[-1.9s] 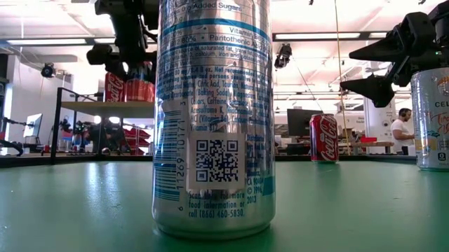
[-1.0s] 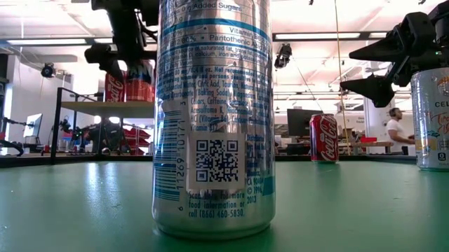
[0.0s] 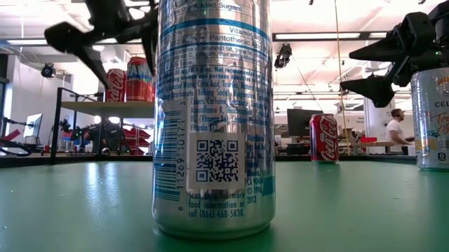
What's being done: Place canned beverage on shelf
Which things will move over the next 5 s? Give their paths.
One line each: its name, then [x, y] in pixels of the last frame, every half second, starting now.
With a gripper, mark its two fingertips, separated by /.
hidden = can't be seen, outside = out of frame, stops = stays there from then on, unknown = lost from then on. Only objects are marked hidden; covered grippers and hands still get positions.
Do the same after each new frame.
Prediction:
Red Bull can: [214, 109] [214, 109] [214, 109] [214, 109] [212, 110] [209, 112] [209, 112] [206, 107] [200, 94] [193, 81] [195, 74]
robot's left gripper: [113, 89]/[153, 78] [139, 53]/[181, 47] [166, 17]/[219, 7] outside outside outside outside [131, 16]/outside [173, 26]/[260, 5] [142, 43]/[206, 26] [173, 54]/[188, 37]

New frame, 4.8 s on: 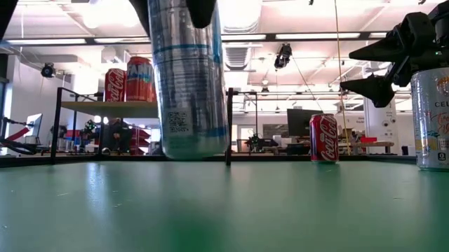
Red Bull can: [189, 73] [205, 75] [221, 83] [230, 87] [216, 91] [190, 98] [197, 107] [203, 107] [204, 107] [200, 106] [200, 110]
robot's left gripper: [167, 46]/[198, 26] [196, 61]/[195, 44] [215, 73]/[200, 58] [235, 74]/[212, 66] [231, 68]/[191, 59] [209, 86]/[164, 76] [212, 97]/[170, 92] [222, 90]/[180, 89] [225, 89]/[184, 90] [220, 89]/[177, 90] [225, 90]/[175, 89]

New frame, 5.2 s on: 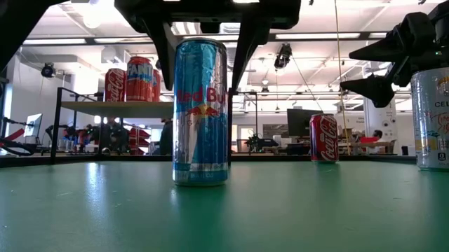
Red Bull can: [201, 113] [201, 113] [201, 113] [201, 113] [201, 113] [201, 113] [201, 113] [201, 113] [201, 113] [204, 112] [210, 93]
robot's left gripper: [228, 90]/[172, 89] [244, 77]/[179, 63] [215, 78]/[203, 44] [203, 80]/[258, 67] [182, 74]/[251, 68] [169, 69]/[247, 63] [166, 109]/[247, 104] [173, 114]/[248, 103] [168, 114]/[245, 103] [183, 111]/[231, 104] [195, 103]/[233, 97]

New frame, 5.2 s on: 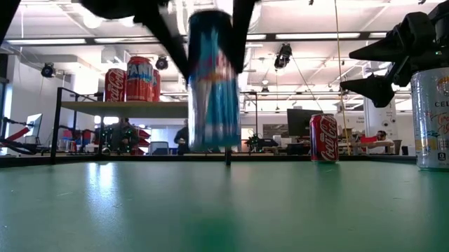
Red Bull can: [213, 80] [225, 37] [191, 39] [184, 59] [183, 70] [179, 77] [178, 79] [178, 82] stops
robot's left gripper: [199, 80]/[235, 73] [215, 35]/[239, 28] [182, 40]/[202, 37] [175, 58]/[194, 57] [176, 68]/[194, 67] [172, 79]/[189, 78] [173, 80]/[189, 79] [169, 82]/[185, 81] [170, 87]/[186, 87] stops

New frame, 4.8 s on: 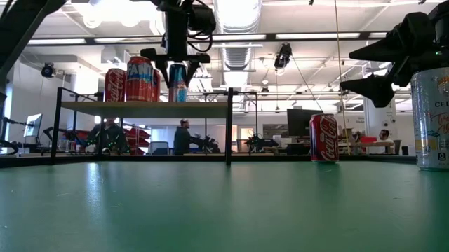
robot's left gripper: [170, 88]/[186, 87] [169, 88]/[185, 87] [168, 88]/[187, 87] [169, 72]/[190, 71] [180, 50]/[202, 45] [209, 45]/[233, 36] [226, 45]/[250, 37] [245, 48]/[266, 34] [189, 49]/[202, 31] [146, 71]/[154, 56] [125, 85]/[131, 72]

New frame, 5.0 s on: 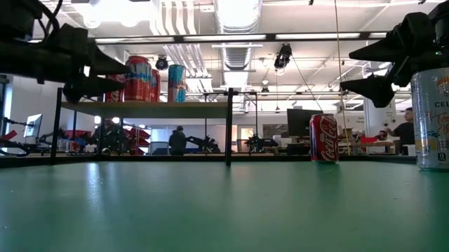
robot's left gripper: [125, 85]/[131, 72] [119, 76]/[124, 62] [120, 74]/[125, 60] [122, 79]/[127, 67] [123, 83]/[128, 71] [124, 85]/[129, 75] [124, 86]/[129, 76] [119, 70]/[123, 54] [115, 62]/[118, 44] stops
robot's right gripper: [349, 53]/[340, 83] [349, 53]/[340, 83] [351, 50]/[340, 81] [348, 48]/[339, 77] [338, 36]/[346, 65] [309, 53]/[328, 70] [299, 41]/[316, 58] [306, 72]/[329, 84] [316, 87]/[344, 93] [309, 109]/[337, 110] [304, 106]/[332, 106]

